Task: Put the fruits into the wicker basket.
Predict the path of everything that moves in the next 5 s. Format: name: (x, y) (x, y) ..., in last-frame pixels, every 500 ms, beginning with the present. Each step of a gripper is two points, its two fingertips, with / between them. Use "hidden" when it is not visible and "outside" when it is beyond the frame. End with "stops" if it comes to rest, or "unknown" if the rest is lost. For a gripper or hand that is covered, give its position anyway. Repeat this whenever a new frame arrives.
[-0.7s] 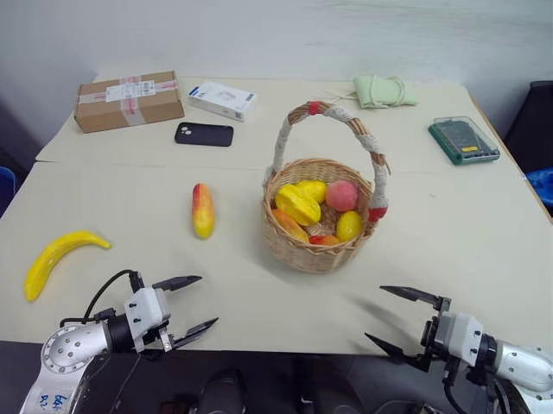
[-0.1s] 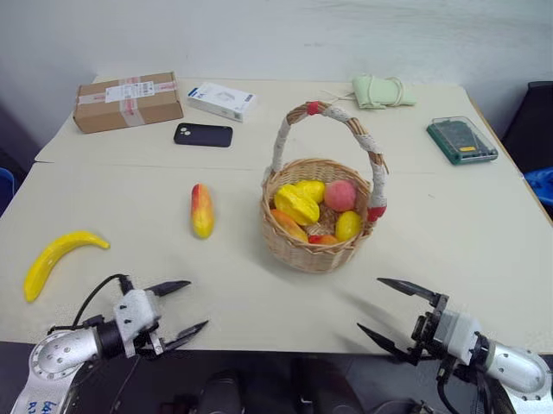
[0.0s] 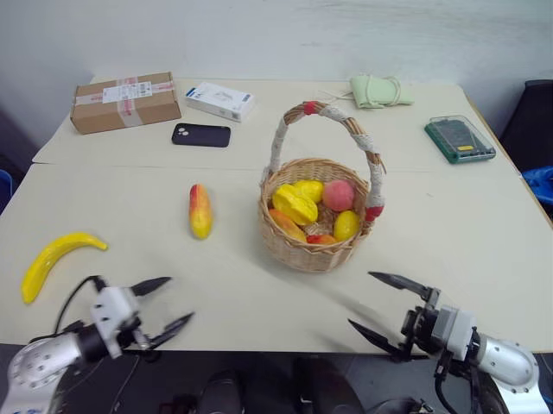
yellow banana: (55, 255) (55, 255) (55, 255) (65, 253) (161, 220) (294, 187) (305, 204) (306, 203) (311, 204) stops
red-yellow mango: (200, 211) (200, 211) (200, 211) (200, 211) (200, 211) (200, 211) (200, 211) (200, 211) (200, 211) (198, 211) (211, 185)
left gripper: (171, 278)/(194, 312) (102, 266)/(134, 288) (33, 255)/(74, 264) (37, 260)/(70, 264) (134, 224)/(150, 231) (266, 169)/(278, 188) (218, 181)/(238, 205) (82, 225)/(115, 238) (92, 229)/(127, 233) (177, 206)/(200, 212) (202, 187)/(221, 203)
right gripper: (367, 273)/(347, 319) (352, 270)/(333, 319) (337, 268)/(319, 319) (343, 257)/(321, 305) (387, 239)/(351, 278) (439, 233)/(390, 262) (429, 236)/(383, 268) (378, 248)/(345, 294) (352, 257)/(325, 307) (357, 246)/(325, 293) (374, 230)/(335, 271)

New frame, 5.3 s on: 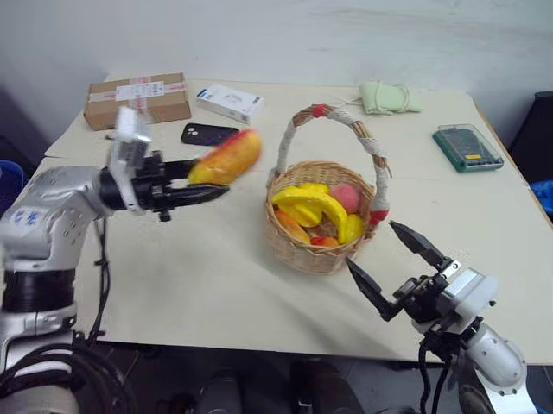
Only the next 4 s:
yellow banana: (311, 204) (311, 204) (302, 201) (347, 188) (403, 171) (460, 154) (493, 180) (488, 179) (480, 177)
red-yellow mango: (225, 160) (308, 183) (291, 218) (333, 204) (386, 187) (438, 170) (477, 190) (471, 188) (462, 186)
wicker basket: (315, 203) (315, 203) (306, 201) (352, 186) (410, 168) (468, 150) (491, 187) (488, 185) (480, 183)
left gripper: (210, 162)/(230, 188) (296, 172)/(302, 205) (247, 155)/(251, 198) (222, 167)/(226, 206) (242, 183)/(242, 223) (261, 199)/(258, 240) (263, 187)/(263, 225) (243, 214)/(245, 250) (213, 251)/(219, 288)
right gripper: (389, 221)/(346, 257) (396, 216)/(349, 250) (404, 204)/(362, 236) (432, 190)/(402, 215) (469, 180)/(447, 195) (506, 170)/(493, 174) (543, 202)/(522, 204) (551, 246)/(545, 277) (412, 267)/(390, 310)

